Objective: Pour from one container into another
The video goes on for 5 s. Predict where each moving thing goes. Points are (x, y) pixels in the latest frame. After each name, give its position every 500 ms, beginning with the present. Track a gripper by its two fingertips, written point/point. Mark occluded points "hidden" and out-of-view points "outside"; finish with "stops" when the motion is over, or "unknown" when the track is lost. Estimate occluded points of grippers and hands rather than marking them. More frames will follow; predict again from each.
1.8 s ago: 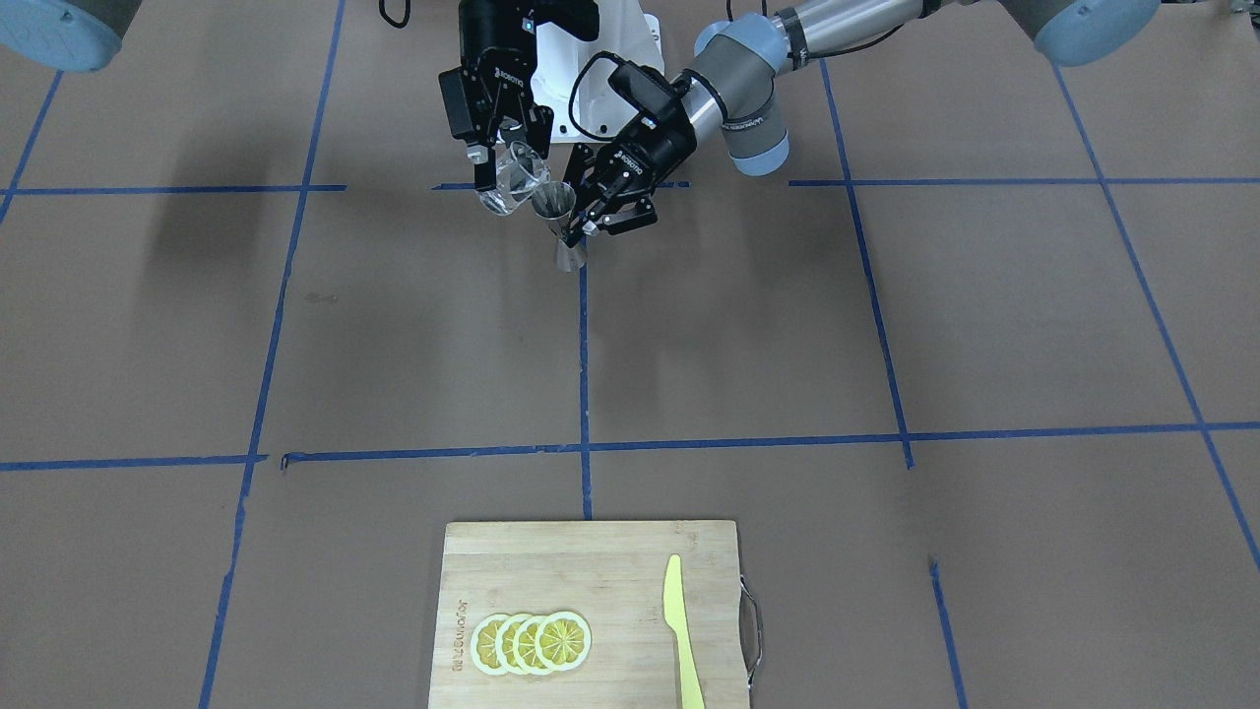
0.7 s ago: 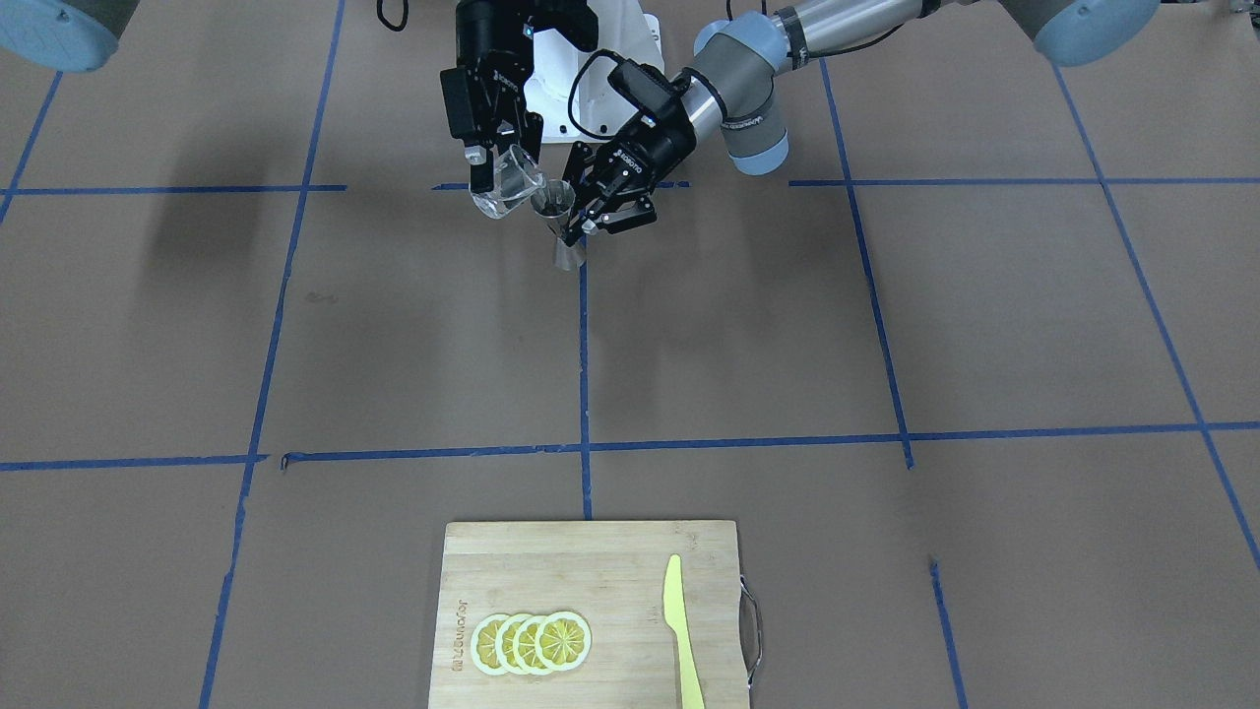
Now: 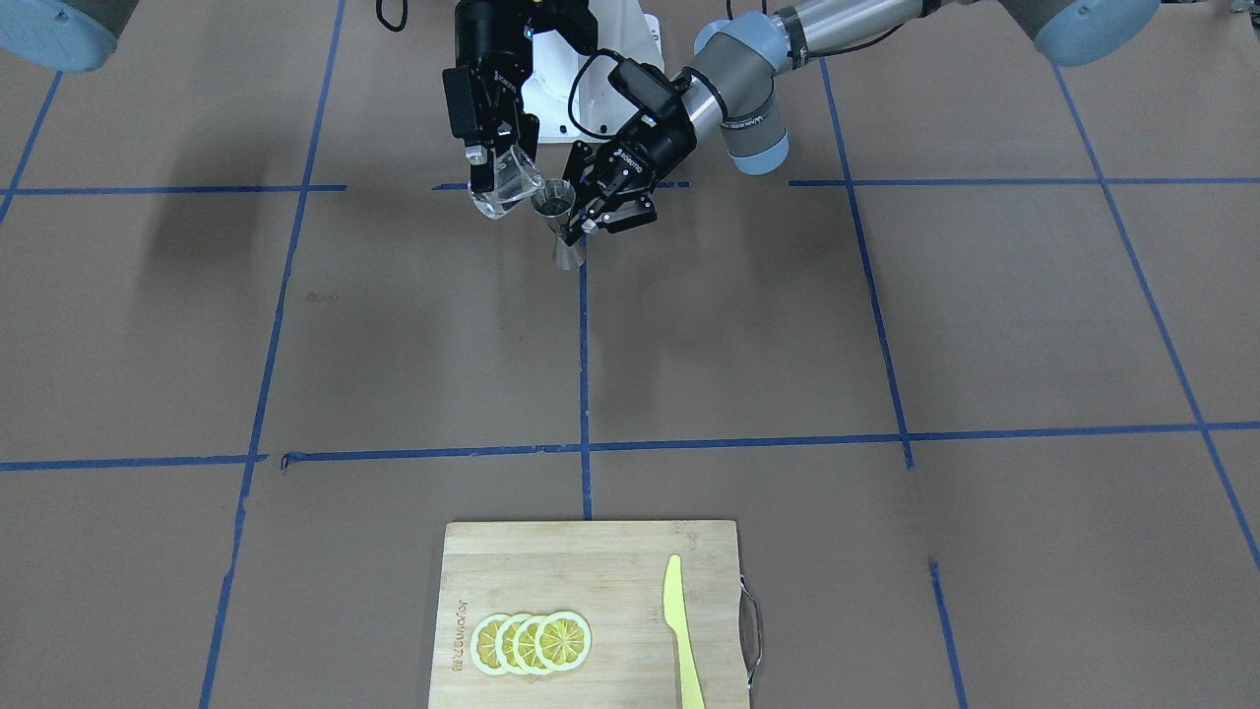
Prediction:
small clear glass cup: (506, 183) (507, 182) (508, 180) (510, 176) (506, 174) (460, 180) (397, 207) (353, 226) (345, 231) (336, 236) (336, 236)
steel double-cone jigger: (561, 225) (560, 223) (559, 223) (558, 223) (559, 224) (578, 232) (666, 237) (766, 244) (887, 253) (1009, 263) (1027, 269)
robot's left gripper: (565, 240)/(555, 230) (565, 240)/(554, 230) (564, 239)/(553, 229) (560, 237)/(550, 227) (563, 240)/(552, 230) (583, 251)/(571, 240) (652, 252)/(637, 243) (782, 264)/(766, 256) (931, 262)/(914, 256) (1019, 275)/(1001, 271) (1037, 282)/(1020, 280)
robot's right gripper: (511, 198)/(487, 186) (511, 199)/(487, 186) (515, 196)/(490, 183) (523, 193)/(491, 183) (530, 189)/(490, 184) (487, 191)/(438, 189) (426, 227)/(375, 227) (372, 248)/(321, 249) (364, 254)/(314, 255) stops

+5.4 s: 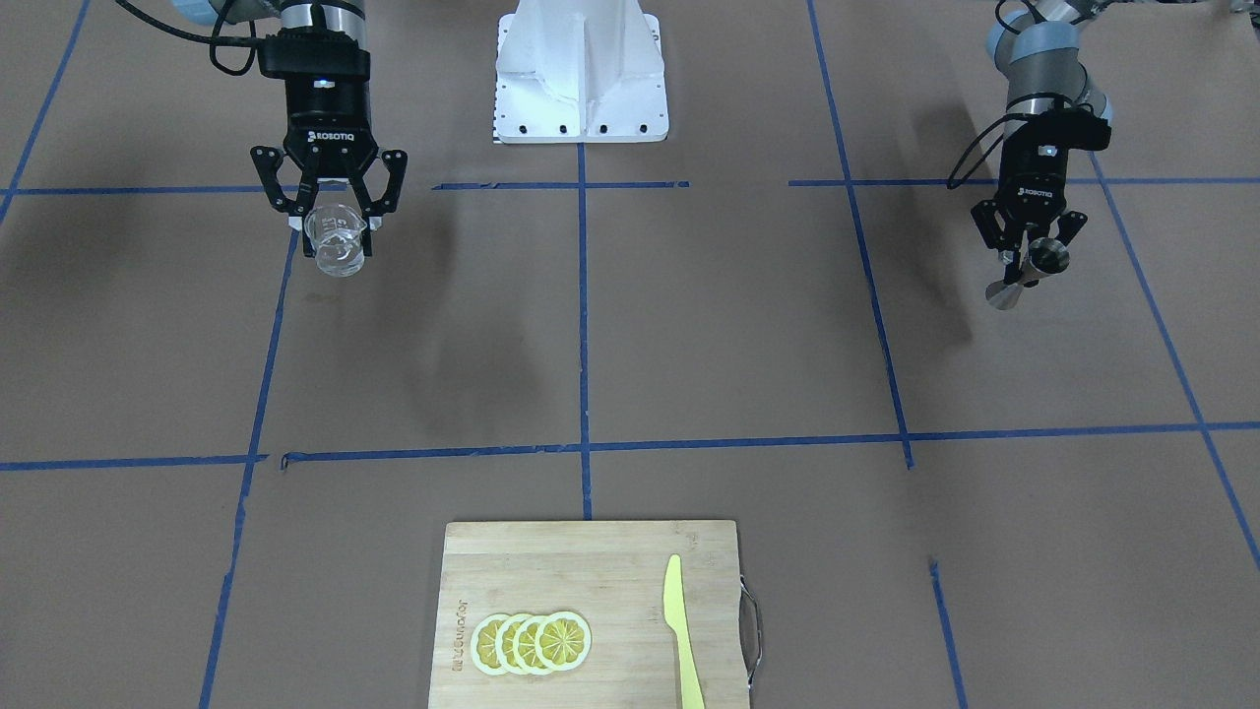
steel double-cone jigger: (1028, 274) (1018, 269) (1009, 264) (1000, 261) (993, 258) (987, 256) (982, 254) stops
robot's left gripper: (1028, 286)/(1011, 284) (1008, 283)/(993, 280) (1010, 277)/(994, 275) (999, 271)/(984, 269) (994, 268)/(979, 266) (987, 266)/(973, 264) (984, 266)/(969, 263) (980, 265)/(966, 262) (978, 264)/(964, 262) (984, 264)/(957, 259) (999, 259)/(941, 249)

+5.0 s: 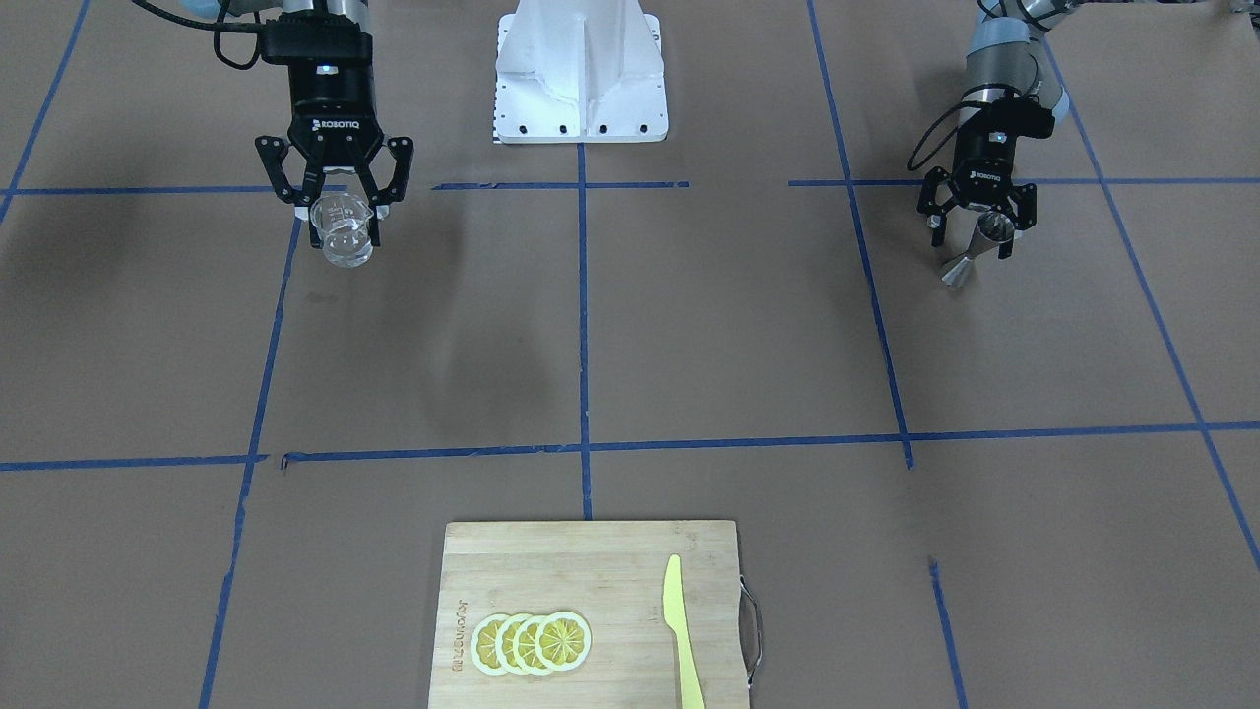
small clear glass cup: (343, 226) (343, 226) (343, 226) (343, 226) (343, 226) (343, 226) (342, 228) (342, 233) (341, 239) (338, 248) (318, 276)
robot's left gripper: (998, 259)/(942, 249) (999, 255)/(937, 243) (1010, 251)/(948, 238) (1014, 244)/(951, 232) (1029, 234)/(964, 220) (1037, 222)/(970, 204) (1075, 239)/(1003, 216) (1143, 277)/(1061, 255) (1242, 361)/(1144, 344) outside/(1258, 373) outside
robot's right gripper: (373, 243)/(321, 245) (372, 241)/(321, 243) (372, 241)/(320, 243) (372, 241)/(320, 244) (372, 241)/(320, 244) (371, 242)/(320, 244) (371, 243)/(320, 245) (370, 244)/(319, 246) (370, 250)/(319, 251) (370, 269)/(321, 270) (344, 293)/(297, 294)

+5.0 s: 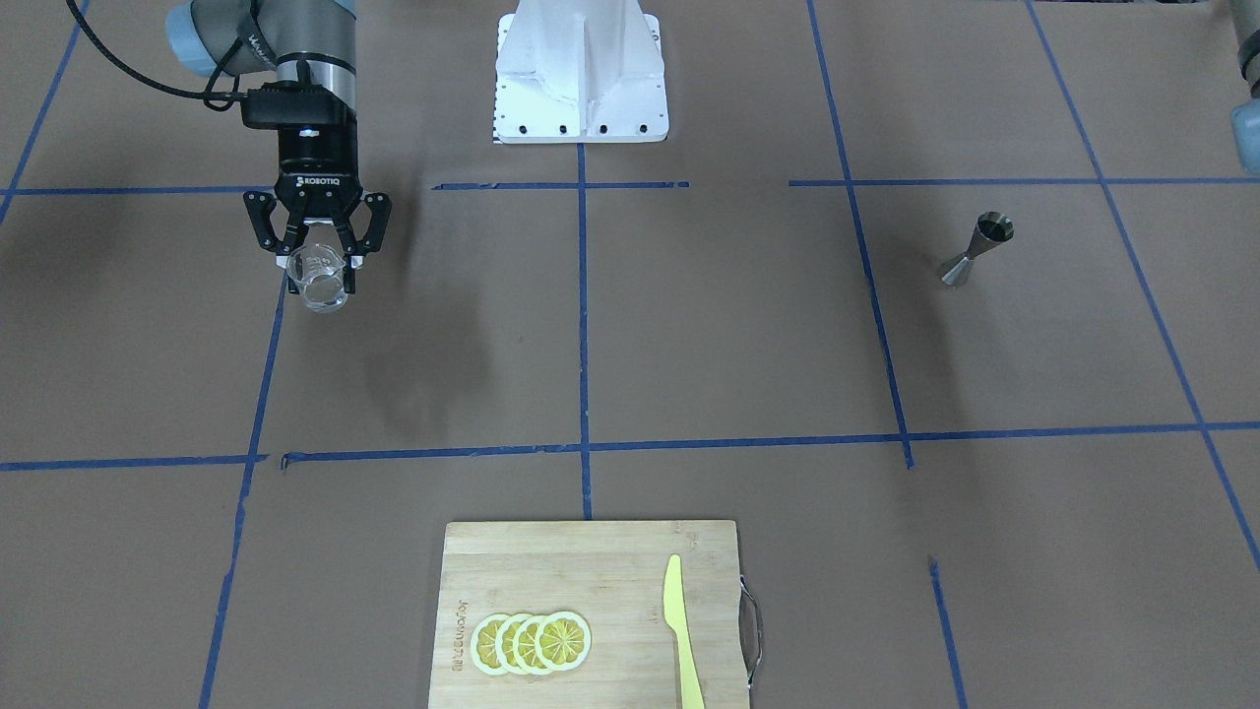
small clear glass cup: (319, 276) (294, 289) (270, 302) (245, 314) (247, 307) stops
robot's right gripper: (346, 293)/(298, 293) (287, 318)/(243, 319) (267, 334)/(225, 335) (274, 328)/(234, 329) (275, 317)/(236, 319) (276, 314)/(238, 316) (274, 316)/(237, 318) (272, 317)/(234, 319) (280, 313)/(225, 315) (287, 303)/(220, 308) (277, 276)/(209, 284)

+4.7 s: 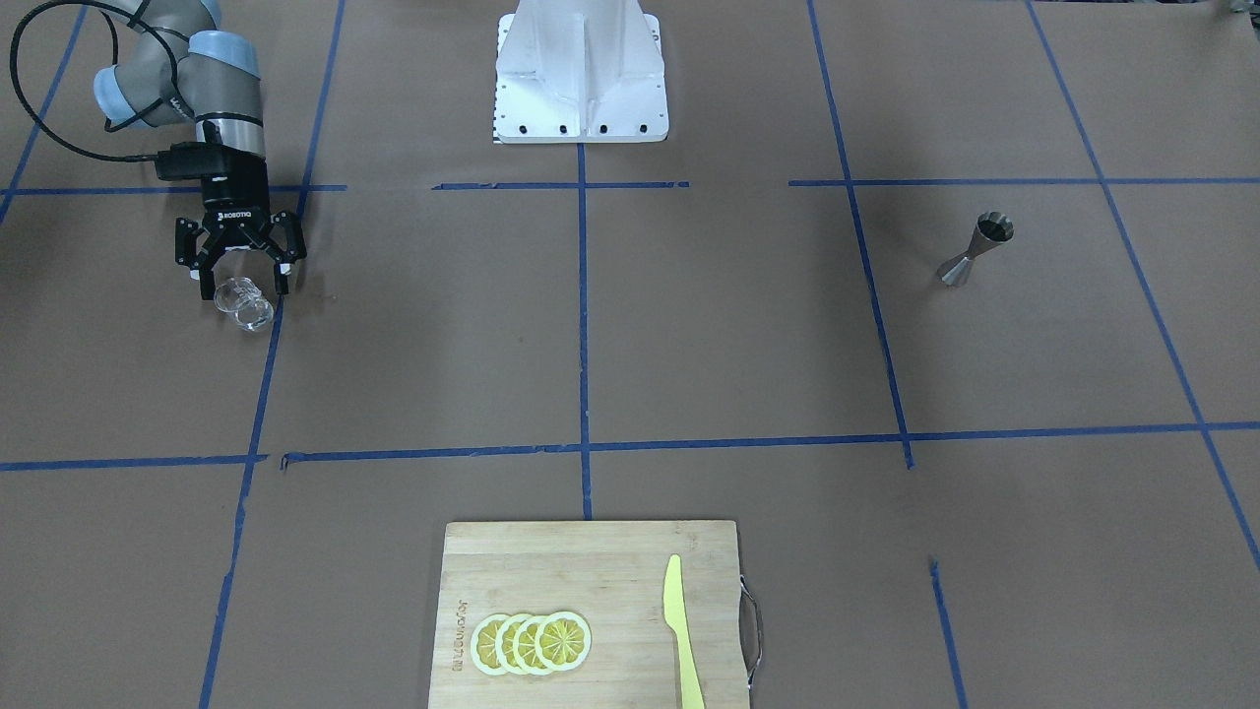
robot's right gripper: (282, 296)/(214, 302) (278, 262)/(209, 271) (265, 230)/(195, 242) (248, 239)/(173, 251) (183, 275)/(100, 287) (78, 321)/outside outside outside outside outside outside

